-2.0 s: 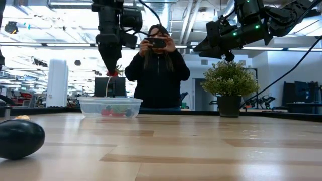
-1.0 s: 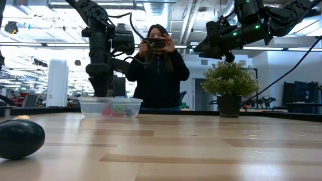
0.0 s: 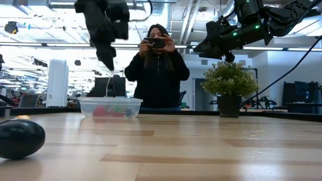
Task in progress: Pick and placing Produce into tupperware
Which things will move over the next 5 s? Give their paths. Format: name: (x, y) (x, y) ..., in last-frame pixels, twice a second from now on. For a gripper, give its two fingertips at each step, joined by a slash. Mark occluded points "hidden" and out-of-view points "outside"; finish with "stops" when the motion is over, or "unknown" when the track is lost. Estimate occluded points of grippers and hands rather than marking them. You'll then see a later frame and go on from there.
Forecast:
yellow toy corn: (22, 120) (22, 120) (22, 120) (22, 120) (22, 120) (22, 120) (22, 120) (24, 121) (27, 121) (64, 89) (107, 77)
robot's left gripper: (113, 70)/(111, 65) (106, 60)/(98, 51) (94, 58)/(79, 54) (73, 73)/(51, 71) (53, 98)/(20, 99) (34, 124)/outside (36, 125)/outside (25, 129)/(5, 131) (20, 130)/(11, 130) (65, 94)/(61, 94) (108, 79)/(107, 79)

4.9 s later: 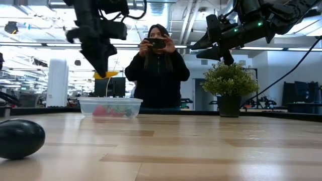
yellow toy corn: (106, 75) (115, 87) (120, 99) (122, 105) (123, 108) stops
robot's left gripper: (105, 78)/(104, 78) (115, 90)/(114, 89) (120, 101)/(119, 101) (119, 100)/(118, 101) (115, 73)/(115, 67) (107, 51)/(93, 41) (94, 35)/(65, 20) (118, 43)/(84, 28) (90, 71)/(40, 58) (71, 113)/(2, 109) (66, 122)/outside
robot's right gripper: (191, 49)/(197, 57) (193, 51)/(199, 59) (193, 52)/(199, 59) (193, 52)/(199, 59) (193, 52)/(199, 59) (193, 52)/(199, 59) (193, 52)/(199, 60) (192, 53)/(198, 62) (191, 53)/(197, 61) (192, 54)/(197, 62) (192, 55)/(198, 64)

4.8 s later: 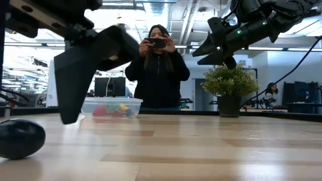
dark toy eggplant: (18, 139) (24, 138) (29, 137) (31, 137) (31, 137) (31, 137) (32, 137) (29, 133) (43, 109) (88, 67) (114, 53)
robot's left gripper: (66, 122)/outside (65, 123)/outside (60, 142)/outside (45, 158)/outside (22, 163)/outside (13, 165)/outside (15, 164)/outside (23, 162)/outside (46, 119)/(30, 119) (94, 73)/(88, 72) (117, 56)/(115, 55)

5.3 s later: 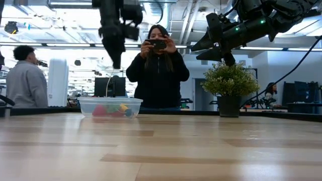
dark toy eggplant: (116, 63) (107, 95) (105, 104) (107, 109) stops
robot's left gripper: (119, 68)/(118, 67) (108, 98)/(106, 98) (108, 103)/(107, 103) (108, 100)/(106, 100) (93, 65)/(90, 60) (37, 42)/(26, 30) outside outside outside outside outside

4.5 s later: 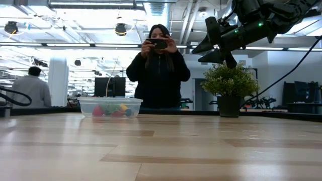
pinkish-orange toy produce: hidden hidden hidden hidden hidden hidden hidden hidden hidden (58, 57) (97, 67)
robot's left gripper: outside outside outside outside outside outside outside outside outside (38, 67)/(31, 62) (107, 67)/(106, 66)
robot's right gripper: (192, 52)/(198, 61) (192, 52)/(198, 61) (192, 52)/(198, 61) (192, 52)/(198, 61) (192, 52)/(198, 61) (192, 52)/(198, 61) (192, 52)/(198, 61) (192, 52)/(198, 61) (191, 51)/(198, 60) (190, 44)/(196, 54) (190, 43)/(196, 53)

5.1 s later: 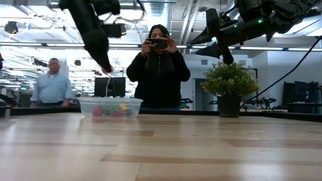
pinkish-orange toy produce: (107, 69) (108, 88) (109, 103) stops
robot's left gripper: (110, 71)/(110, 71) (112, 97)/(112, 97) (115, 104)/(114, 105) (115, 105)/(115, 105) (122, 87)/(123, 87) (111, 22)/(114, 19) (80, 18)/(82, 13) (78, 40)/(81, 36) (83, 57)/(86, 53) (83, 62)/(87, 59) (83, 62)/(87, 59)
robot's right gripper: (190, 43)/(196, 53) (191, 45)/(196, 54) (191, 45)/(196, 54) (191, 45)/(196, 54) (193, 39)/(198, 49) (218, 19)/(222, 28) (235, 29)/(240, 37) (244, 39)/(247, 48) (246, 47)/(249, 56) (245, 50)/(249, 59) (245, 50)/(249, 59)

